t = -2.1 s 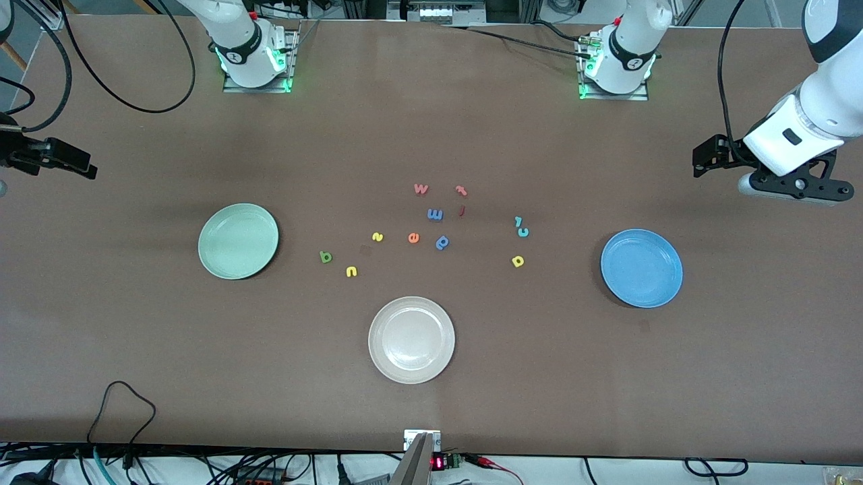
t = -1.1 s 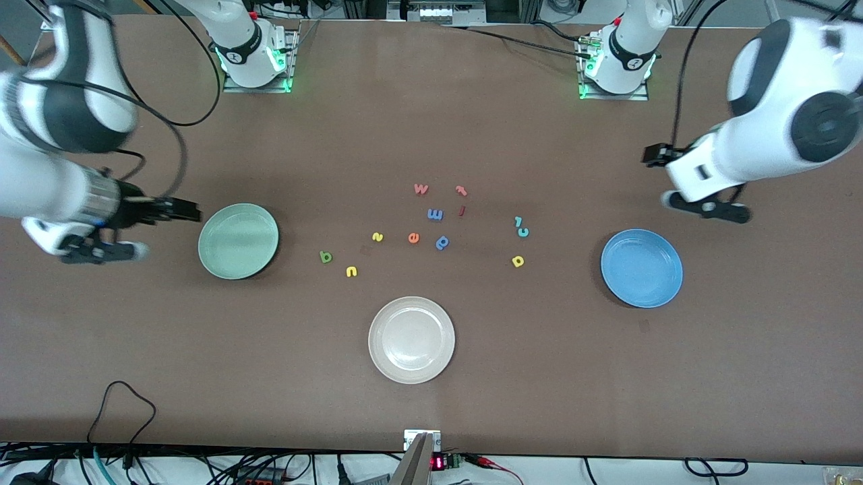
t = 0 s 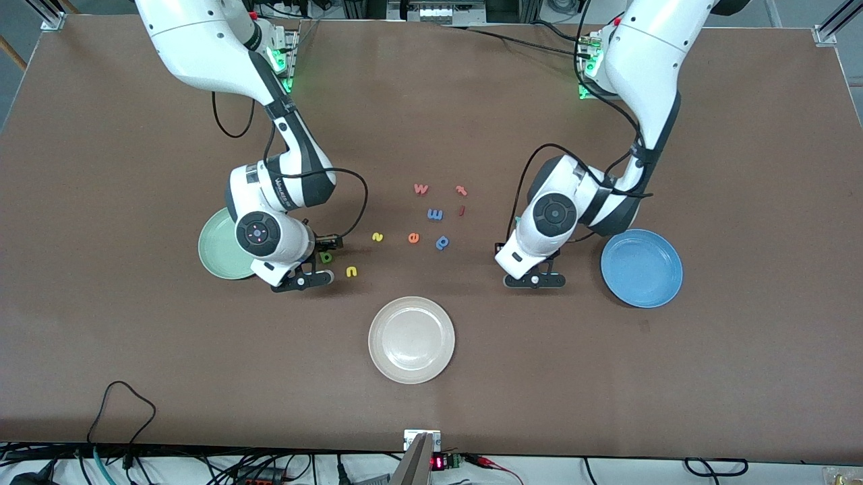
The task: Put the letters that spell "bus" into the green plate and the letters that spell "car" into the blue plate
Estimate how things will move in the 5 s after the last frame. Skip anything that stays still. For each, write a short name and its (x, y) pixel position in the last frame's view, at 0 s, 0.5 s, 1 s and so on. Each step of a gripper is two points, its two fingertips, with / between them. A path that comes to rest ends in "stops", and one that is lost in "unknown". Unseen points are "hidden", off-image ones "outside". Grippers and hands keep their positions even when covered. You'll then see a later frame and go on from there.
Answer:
green letter b: (325, 256) (325, 256) hidden hidden hidden hidden hidden hidden hidden hidden (241, 248)
robot's left gripper: (505, 258)/(534, 258) (507, 259)/(532, 259) (510, 261)/(521, 260) (554, 266)/(566, 266) (633, 260)/(645, 260) (620, 260)/(646, 260) (562, 247)/(600, 246) (519, 230)/(553, 232) (512, 228)/(534, 230) (512, 230)/(530, 232) (523, 233)/(533, 234)
robot's right gripper: (298, 252)/(331, 247) (307, 255)/(332, 252) (312, 257)/(335, 255) (316, 257)/(334, 255) (319, 257)/(330, 256) (310, 253)/(320, 253) (256, 246)/(267, 247) (231, 246)/(243, 247) (240, 256)/(273, 257) (296, 259)/(329, 256) (319, 272)/(347, 271)

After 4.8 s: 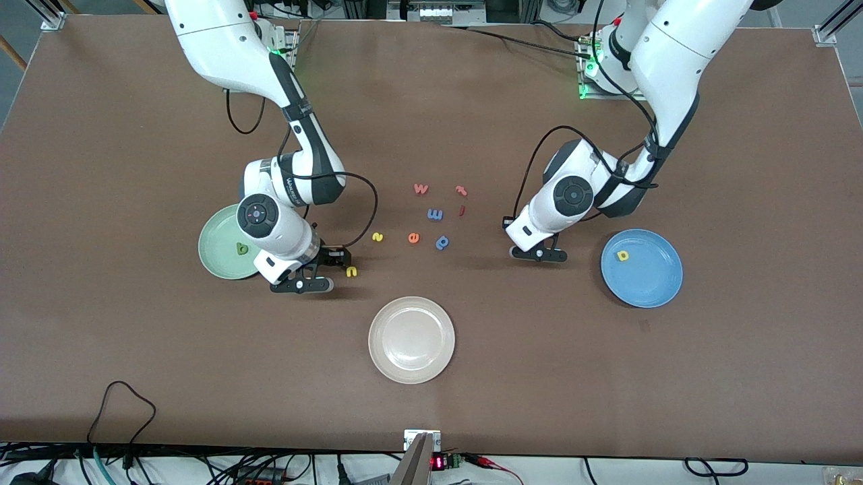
yellow letter u: (352, 271) (352, 271) (352, 271) (352, 271) (346, 271) hidden hidden (254, 236) stops
robot's left gripper: (515, 232)/(525, 233) (562, 240)/(573, 240) (633, 260)/(645, 260) (593, 249)/(628, 252) (523, 216)/(557, 224) (516, 212)/(537, 218) (512, 216)/(532, 222) (513, 218)/(523, 221) (525, 228)/(531, 230) (623, 256)/(630, 257) (633, 256)/(657, 261)
robot's right gripper: (312, 267)/(342, 266) (330, 272)/(355, 272) (338, 270)/(360, 269) (341, 271)/(355, 270) (343, 271)/(353, 270) (289, 263)/(299, 264) (251, 242)/(261, 242) (243, 233)/(261, 233) (281, 247)/(317, 242) (341, 242)/(369, 238) (357, 241)/(384, 241)

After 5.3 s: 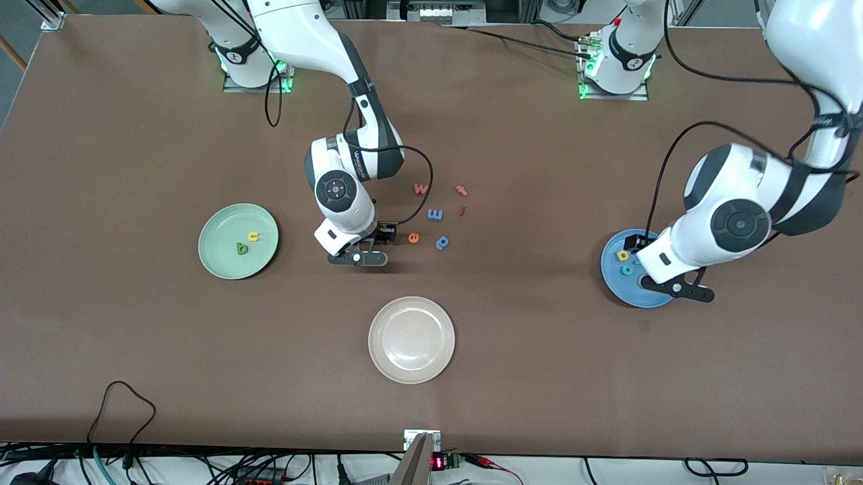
yellow letter s: hidden hidden (375, 240) hidden hidden hidden hidden hidden (222, 244) stops
robot's left gripper: (635, 249)/(678, 258) (670, 219)/(720, 225) (679, 218)/(730, 217) (687, 198)/(737, 194) (684, 205)/(733, 202) (690, 193)/(741, 191) stops
robot's right gripper: (359, 241)/(382, 241) (367, 235)/(387, 237) (369, 236)/(385, 237) (372, 237)/(382, 238) (291, 240)/(302, 242) (237, 238)/(248, 238) (213, 236)/(226, 237) (207, 247)/(244, 251) (179, 229)/(224, 238) (77, 212)/(123, 223) (9, 194)/(60, 199)

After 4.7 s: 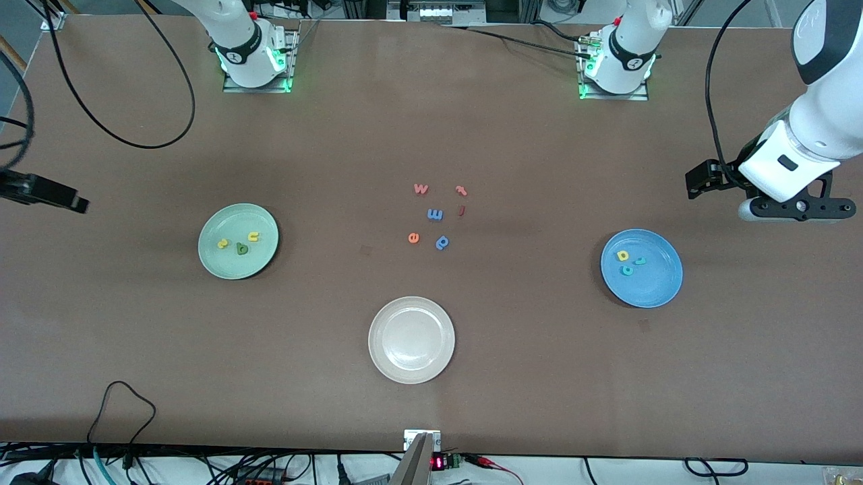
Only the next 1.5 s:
robot's right gripper: (36, 200)/(86, 208) (20, 199)/(71, 203) (21, 187)/(74, 192) (35, 166)/(86, 170)

